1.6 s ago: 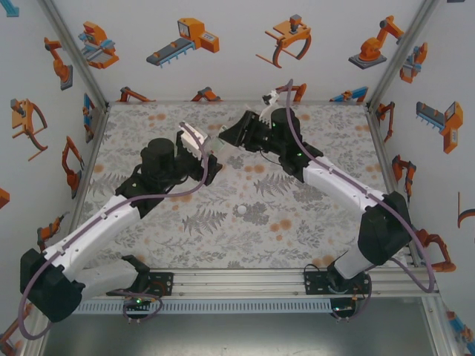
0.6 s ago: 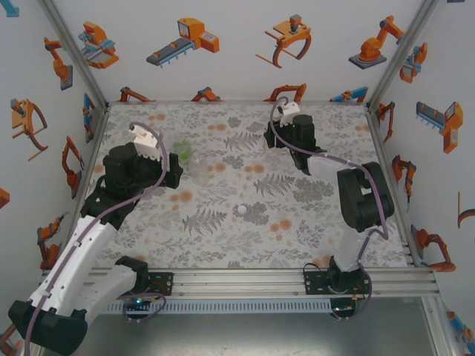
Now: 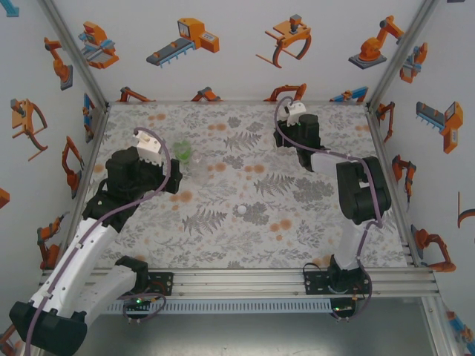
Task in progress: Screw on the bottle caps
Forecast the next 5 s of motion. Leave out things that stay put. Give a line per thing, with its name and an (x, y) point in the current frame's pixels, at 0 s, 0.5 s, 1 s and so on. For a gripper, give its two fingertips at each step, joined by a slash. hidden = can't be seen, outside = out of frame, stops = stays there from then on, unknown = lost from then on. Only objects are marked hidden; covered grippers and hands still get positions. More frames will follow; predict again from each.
clear plastic bottle: (198, 170) (198, 170) (198, 170) (198, 170) (198, 170) (198, 170) (198, 170) (198, 170) (205, 164) (231, 149) (235, 161)
robot's left gripper: (156, 155)/(181, 163) (156, 155)/(181, 163) (155, 155)/(180, 163) (155, 155)/(180, 163) (154, 155)/(179, 162) (155, 155)/(180, 162) (155, 155)/(180, 162) (156, 155)/(180, 162) (160, 156)/(183, 164) (183, 155)/(199, 170) (205, 158)/(217, 182)
robot's right gripper: (276, 124)/(288, 121) (275, 125)/(291, 121) (279, 107)/(296, 102) (270, 115)/(287, 107) (220, 156)/(233, 144) (196, 160)/(209, 148) (186, 157)/(199, 146) (186, 158)/(196, 149) (191, 158)/(201, 149) (214, 147)/(224, 136) (224, 157)/(231, 143)

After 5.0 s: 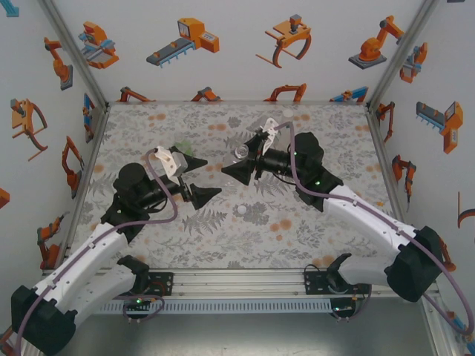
clear plastic bottle: (235, 161) (234, 161) (233, 161) (232, 160) (230, 159) (229, 159) (229, 159) (215, 158) (199, 155) (189, 156) (188, 158)
robot's left gripper: (206, 158)/(218, 183) (209, 158)/(220, 183) (213, 157)/(223, 184) (226, 155)/(234, 181) (233, 154)/(240, 178) (234, 153)/(241, 174) (234, 154)/(241, 172) (220, 154)/(230, 171) (196, 148)/(207, 162) (190, 154)/(201, 167) (190, 156)/(201, 169)
robot's right gripper: (225, 157)/(231, 143) (225, 157)/(231, 144) (225, 156)/(231, 142) (226, 153)/(230, 140) (225, 151)/(230, 138) (225, 151)/(229, 138) (225, 151)/(230, 138) (239, 151)/(251, 132) (244, 156)/(262, 144) (248, 176)/(263, 172) (246, 183)/(262, 182)

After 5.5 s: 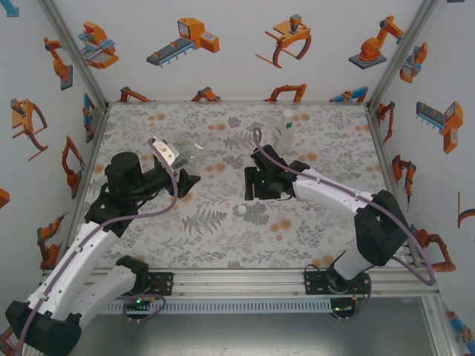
robot's right gripper: (246, 186)/(260, 186) (235, 193)/(248, 191) (228, 194)/(242, 191) (229, 197)/(242, 195) stops

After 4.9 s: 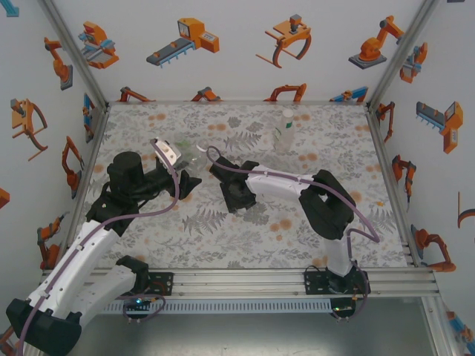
clear plastic bottle: (190, 159) (190, 159) (191, 159) (191, 160) (191, 160) (191, 160) (192, 161) (193, 161) (203, 172) (215, 189) (218, 199)
white and blue bottle cap: (242, 210) (240, 211) (237, 208) (239, 206) (240, 204) (241, 202) (243, 202) hidden hidden (260, 188) (253, 193)
robot's left gripper: (191, 158)/(202, 171) (191, 158)/(202, 171) (191, 158)/(202, 171) (192, 158)/(203, 171) (192, 158)/(203, 171) (193, 158)/(203, 171) (193, 159)/(203, 171) (194, 159)/(204, 172) (206, 167)/(212, 182) (225, 186)/(225, 204) (222, 195)/(221, 214)
robot's right gripper: (230, 200)/(241, 197) (232, 201)/(239, 199) (230, 197)/(235, 196) (238, 189)/(244, 192) (235, 188)/(245, 190) (236, 192)/(246, 190) (236, 192)/(245, 190) (239, 191)/(247, 189) (245, 169)/(253, 167) (253, 174)/(258, 166) (251, 196)/(251, 184)

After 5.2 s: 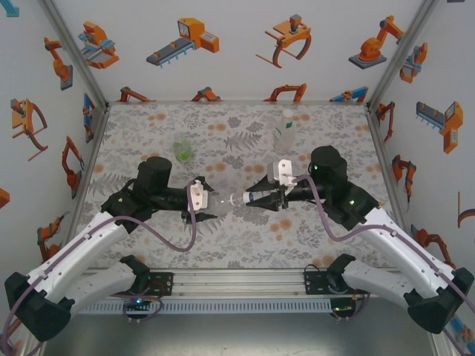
clear plastic bottle: (217, 202) (216, 202) (216, 202) (216, 203) (215, 205) (214, 210) (214, 215) (213, 215) (211, 211) (208, 204) (207, 196)
white and blue bottle cap: (248, 197) (243, 200) (241, 199) (240, 199) (240, 201) (240, 205) (240, 209) (239, 208) (233, 203) (227, 195) (225, 186)
robot's left gripper: (222, 196)/(221, 215) (222, 196)/(221, 215) (222, 196)/(221, 215) (222, 196)/(221, 215) (221, 198)/(220, 217) (222, 202)/(220, 221) (223, 209)/(219, 227) (224, 209)/(220, 226) (218, 204)/(217, 222) (213, 195)/(215, 213) (213, 189)/(217, 206)
robot's right gripper: (245, 199)/(245, 187) (241, 202)/(240, 190) (239, 202)/(237, 190) (236, 203)/(235, 191) (235, 206)/(233, 193) (235, 211)/(233, 199) (236, 219)/(233, 207) (235, 219)/(232, 206) (226, 203)/(227, 193) (222, 180)/(227, 179) (227, 170)/(233, 173)

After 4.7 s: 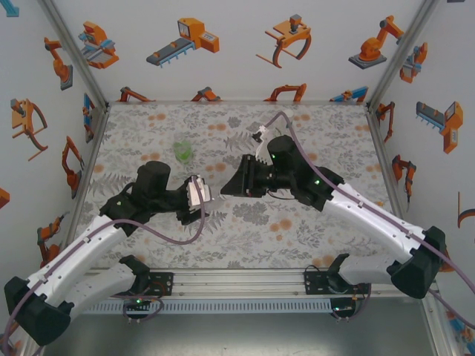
clear plastic bottle: (207, 200) (206, 193) (206, 189) (210, 194) (214, 203) (214, 204) (215, 205) (215, 205) (215, 207) (215, 213) (215, 219)
white and blue bottle cap: (226, 192) (224, 182) (224, 178) (230, 185) (234, 197) (235, 198) (235, 198) (235, 198) (236, 201) (236, 209) (237, 217)
robot's left gripper: (212, 192)/(215, 210) (211, 185)/(216, 201) (211, 179)/(217, 196) (217, 186)/(220, 204) (220, 196)/(220, 215) (221, 197)/(221, 216) (222, 197)/(221, 216) (222, 198)/(221, 216) (222, 198)/(221, 216) (223, 201)/(222, 219) (225, 213)/(220, 231)
robot's right gripper: (224, 177)/(230, 179) (226, 165)/(232, 169) (225, 160)/(233, 165) (236, 167)/(246, 159) (238, 206)/(235, 185) (232, 206)/(229, 188) (230, 204)/(228, 189) (230, 203)/(228, 190) (229, 204)/(228, 190) (232, 207)/(230, 195) (238, 228)/(233, 216)

